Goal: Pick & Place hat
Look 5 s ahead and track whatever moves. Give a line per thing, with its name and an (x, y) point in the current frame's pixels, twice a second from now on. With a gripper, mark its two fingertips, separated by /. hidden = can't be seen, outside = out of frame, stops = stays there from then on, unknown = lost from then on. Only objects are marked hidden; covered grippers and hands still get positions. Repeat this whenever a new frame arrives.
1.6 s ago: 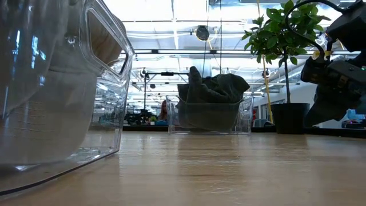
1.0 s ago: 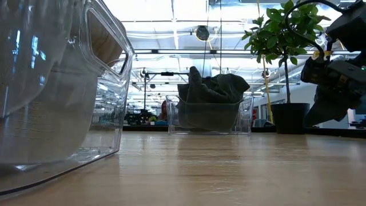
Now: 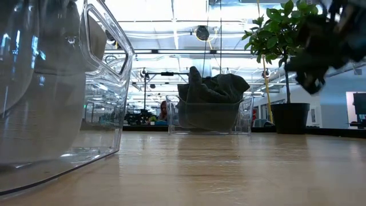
robot's right gripper: (284, 72)/(284, 72) (254, 1)/(254, 1) outside outside outside outside outside outside outside outside outside

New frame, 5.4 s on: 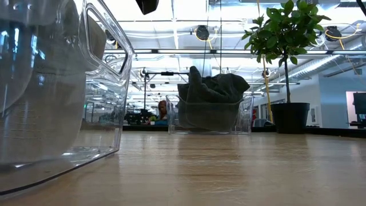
beige hat: (45, 79) (45, 79) (46, 78) (46, 78) (51, 76) (55, 74) (58, 72) stops
robot's left gripper: outside outside outside outside (56, 14)/outside outside (142, 1)/(142, 0) (146, 53)/(146, 53) (127, 60)/(127, 60) (109, 61)/(109, 61) (105, 66)/(105, 66)
robot's right gripper: outside outside outside outside (279, 11)/(279, 11) (244, 23)/(244, 23) (229, 45)/(229, 45) (235, 74)/(235, 74) (252, 70)/(252, 70) (257, 67)/(257, 67) (258, 70)/(258, 70)

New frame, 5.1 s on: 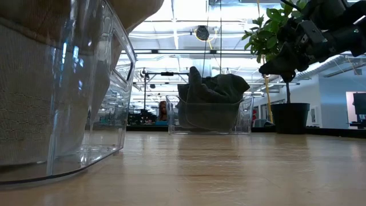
robot's left gripper: (102, 67)/(102, 67) (93, 62)/(93, 62) (90, 50)/(90, 50) stops
robot's right gripper: (258, 70)/(258, 70) (258, 70)/(258, 70) (258, 69)/(258, 69) (258, 69)/(258, 69) (258, 69)/(258, 69) (258, 69)/(258, 69) (259, 69)/(259, 69) (276, 69)/(276, 69) (286, 71)/(286, 71) (287, 60)/(287, 60) (291, 68)/(291, 68)

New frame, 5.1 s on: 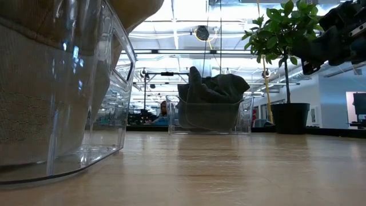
robot's right gripper: (291, 68)/(291, 68) (287, 57)/(287, 57) (286, 38)/(286, 38) (287, 37)/(287, 37) (287, 52)/(287, 52) (286, 51)/(286, 51) (286, 48)/(286, 48) stops

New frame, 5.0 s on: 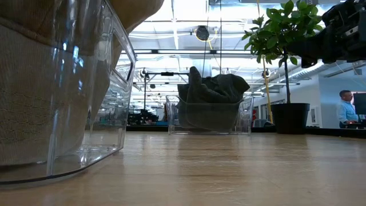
robot's left gripper: (90, 51)/(88, 49) (91, 49)/(89, 47) (89, 40)/(87, 38) (83, 62)/(81, 61) stops

